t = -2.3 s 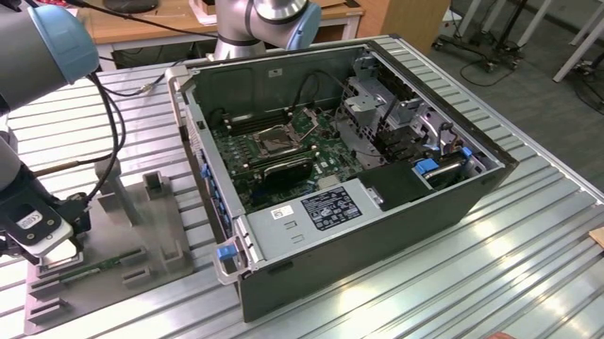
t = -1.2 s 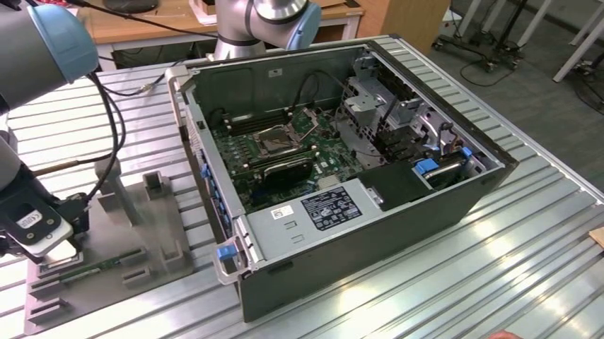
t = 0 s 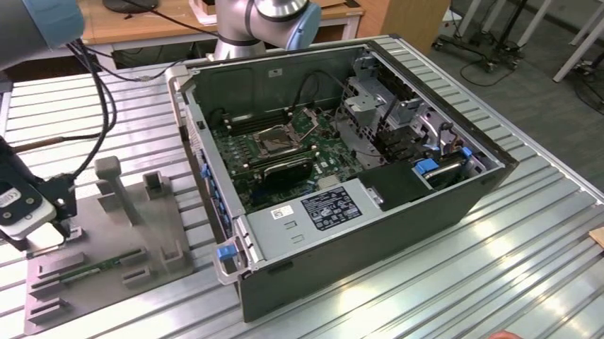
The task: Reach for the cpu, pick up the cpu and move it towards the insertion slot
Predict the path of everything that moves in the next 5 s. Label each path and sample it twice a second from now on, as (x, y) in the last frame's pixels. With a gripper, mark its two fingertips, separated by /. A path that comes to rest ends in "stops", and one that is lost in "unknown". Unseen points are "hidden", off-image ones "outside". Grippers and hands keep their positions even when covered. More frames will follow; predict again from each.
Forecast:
silver square CPU chip: (44, 238) (37, 231) (29, 225) (25, 220) (22, 217) (21, 217) (20, 216) (14, 210) (10, 205) (6, 200) (3, 195)
gripper: (22, 246)/(66, 233) (14, 239)/(60, 226) (6, 234)/(52, 220) (2, 230)/(49, 216) (0, 227)/(47, 214) (0, 226)/(47, 213) (0, 225)/(45, 212) (0, 220)/(41, 207) (0, 214)/(38, 202) (0, 209)/(34, 198) (0, 204)/(29, 193)

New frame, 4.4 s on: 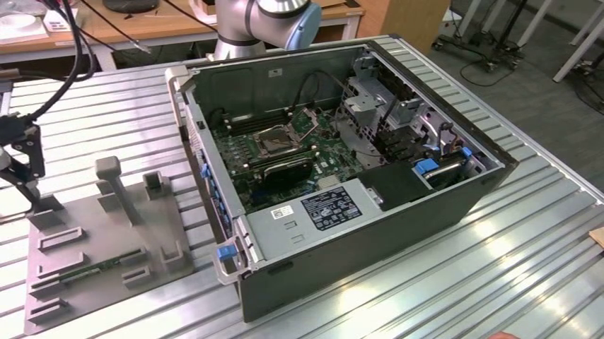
silver square CPU chip: (7, 201) (3, 196) (2, 194) (2, 193) (1, 191) stops
gripper: (0, 210)/(35, 199) (0, 205)/(30, 194) (0, 202)/(28, 192) (0, 202)/(28, 191) (0, 200)/(27, 189) (0, 200)/(26, 188) (0, 199)/(26, 188) stops

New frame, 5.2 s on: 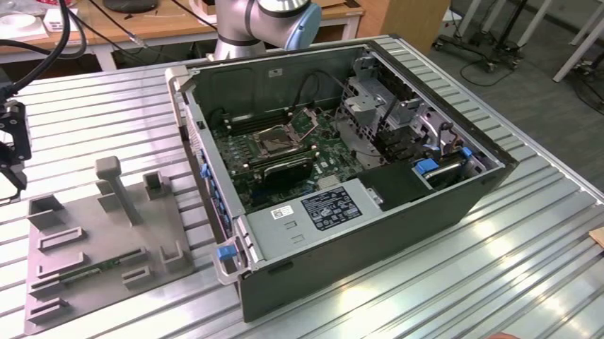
gripper: (0, 196)/(23, 185) (0, 192)/(19, 181) (0, 189)/(16, 178) (0, 186)/(13, 175) (0, 186)/(13, 175) stops

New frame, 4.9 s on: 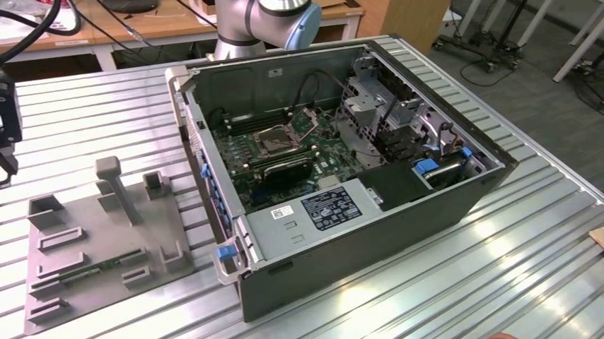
silver square CPU chip: (0, 175) (0, 174) (0, 172) (0, 170) (1, 170) (2, 169) (3, 168) (6, 168) (9, 167) (13, 166) (17, 166)
gripper: (0, 182)/(14, 170) (0, 182)/(17, 170) (0, 181)/(20, 169) (0, 181)/(23, 169) (0, 180)/(26, 168) (0, 179)/(29, 167) (0, 179)/(33, 167) (0, 178)/(36, 166) (0, 177)/(40, 165) (0, 177)/(43, 164) (0, 176)/(46, 164)

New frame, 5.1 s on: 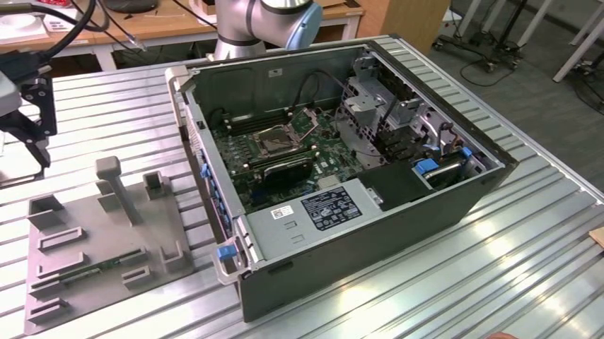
silver square CPU chip: (17, 166) (20, 165) (23, 164) (26, 164) (28, 163) (31, 163) (32, 163) (33, 163) (36, 162) stops
gripper: (0, 176)/(46, 164) (0, 175)/(49, 163) (1, 175)/(52, 162) (3, 174)/(55, 162) (5, 174)/(57, 161) (7, 173)/(59, 161) (8, 173)/(60, 161) (9, 172)/(61, 160) (12, 172)/(64, 159) stops

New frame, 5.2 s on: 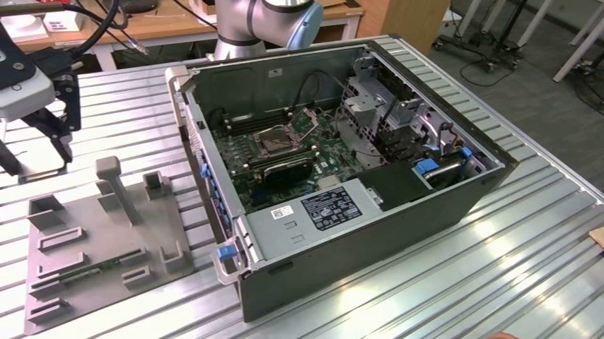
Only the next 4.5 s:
silver square CPU chip: (41, 161) (42, 161) (44, 161) (45, 160) (47, 160) (48, 160) (49, 160) (50, 159) (53, 159) (57, 158)
gripper: (17, 171)/(68, 159) (18, 171)/(69, 159) (20, 170)/(70, 159) (21, 170)/(72, 158) (23, 169)/(73, 158) (25, 169)/(75, 157) (26, 169)/(76, 157) (28, 169)/(78, 157) (31, 168)/(80, 156) (35, 168)/(83, 155)

